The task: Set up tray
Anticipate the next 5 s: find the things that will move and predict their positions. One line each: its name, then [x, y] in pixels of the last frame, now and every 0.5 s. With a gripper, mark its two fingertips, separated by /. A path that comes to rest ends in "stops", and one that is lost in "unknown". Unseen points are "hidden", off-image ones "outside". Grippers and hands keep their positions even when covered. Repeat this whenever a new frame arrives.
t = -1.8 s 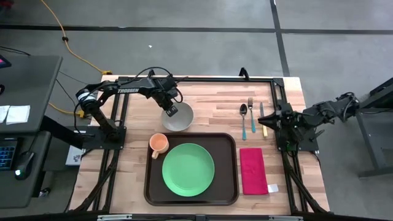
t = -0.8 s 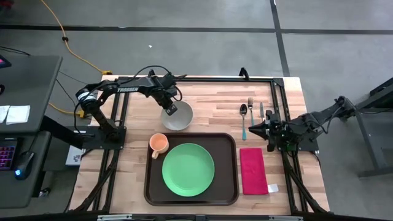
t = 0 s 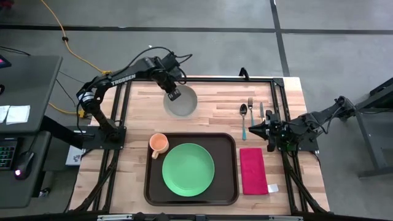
grey bowl: [181, 101] [179, 98] [181, 99] [188, 105] [195, 112] [201, 119] [203, 123] [201, 123] [201, 122] [200, 121] [200, 118]
robot's left gripper: [175, 91]/[175, 91] [173, 87]/[173, 87] [175, 88]/[175, 88] [184, 93]/[184, 93] [191, 99]/[191, 99] [197, 106]/[197, 106] [201, 110]/[201, 110] [198, 109]/[198, 109] [196, 108]/[196, 108] [195, 106]/[196, 106] [195, 104]/[195, 104]
robot's right gripper: [248, 131]/[248, 130] [248, 131]/[248, 130] [248, 131]/[249, 130] [248, 128]/[249, 127] [248, 126]/[249, 125] [248, 122]/[248, 121] [242, 120]/[242, 119] [234, 118]/[235, 116] [226, 118]/[227, 116] [220, 124]/[222, 120] [219, 121]/[221, 118]

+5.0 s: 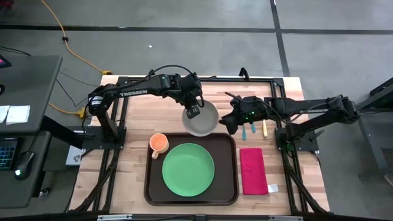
grey bowl: [200, 118] [203, 117] [202, 116] [203, 114] [204, 113] [204, 117] [205, 119] [207, 119] [208, 120] [208, 126] [206, 128]
robot's left gripper: [195, 104]/[195, 104] [197, 103]/[197, 103] [196, 102]/[196, 103] [197, 102]/[197, 102] [197, 101]/[198, 102] [202, 99]/[203, 102] [207, 99]/[208, 101] [206, 97]/[207, 99] [208, 92]/[209, 94] [202, 84]/[202, 87] [176, 79]/[177, 82]
robot's right gripper: [219, 121]/[221, 118] [218, 118]/[220, 116] [215, 118]/[218, 116] [217, 114]/[218, 114] [217, 113]/[218, 113] [219, 113]/[219, 113] [218, 114]/[218, 113] [220, 115]/[220, 115] [220, 115]/[220, 115] [220, 116]/[220, 116] [216, 118]/[216, 118]

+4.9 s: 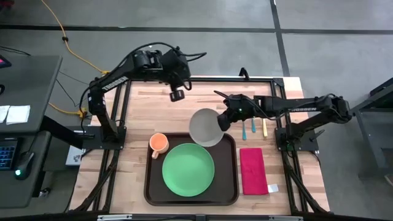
grey bowl: [206, 128] [205, 129] [204, 130] [203, 134] [202, 138] [202, 140] [202, 143] [200, 147] [194, 153] [186, 160] [182, 162]
robot's left gripper: [183, 79]/[183, 82] [166, 76]/[167, 79] [163, 75]/[164, 78] [150, 77]/[151, 80] [146, 88]/[147, 92] [140, 95]/[141, 98] [140, 103]/[141, 106] [141, 108]/[142, 111] [140, 110]/[140, 112] stops
robot's right gripper: [217, 117]/[217, 117] [215, 121]/[215, 121] [215, 121]/[215, 121] [213, 124]/[213, 124] [212, 128]/[212, 128] [212, 129]/[212, 129] [211, 131]/[211, 131] [210, 137]/[210, 137] [200, 144]/[200, 144] [192, 148]/[192, 148] [193, 149]/[193, 149]

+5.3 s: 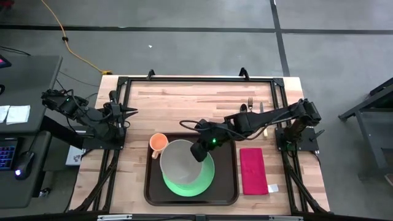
grey bowl: [181, 162] [184, 167] [186, 167] stops
robot's left gripper: [137, 109]/[138, 112] [140, 112]/[140, 115] [143, 118]/[143, 121] [143, 126]/[143, 128] [144, 128]/[144, 131] stops
robot's right gripper: [193, 149]/[193, 149] [195, 154]/[195, 154] [197, 155]/[197, 155] [199, 155]/[199, 155] [198, 157]/[198, 157] [199, 158]/[199, 158] [198, 155]/[198, 155] stops

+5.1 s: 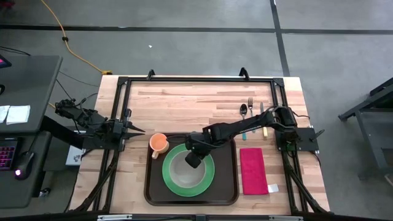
robot's right gripper: [196, 156]/[196, 156] [196, 156]/[197, 155] [195, 155]/[197, 153] [195, 155]/[196, 154] [196, 151]/[197, 149] [219, 151]/[221, 149] [235, 162]/[237, 160] [241, 176]/[243, 175] [240, 176]/[242, 175] [240, 174]/[242, 173] [242, 173]/[245, 172]

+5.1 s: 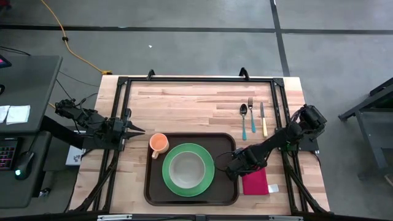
pink folded napkin: [254, 171] [254, 171] [254, 171] [254, 171] [255, 171] [257, 171] [259, 171] [258, 171] [254, 171] [248, 170] [244, 169]
robot's right gripper: [243, 173]/[245, 172] [243, 174]/[245, 173] [241, 170]/[243, 169] [241, 172]/[243, 171] [241, 172]/[245, 171] [247, 169]/[250, 168] [249, 168]/[249, 168] [248, 170]/[248, 170] [244, 169]/[244, 169] [244, 168]/[244, 168] [236, 168]/[236, 168]

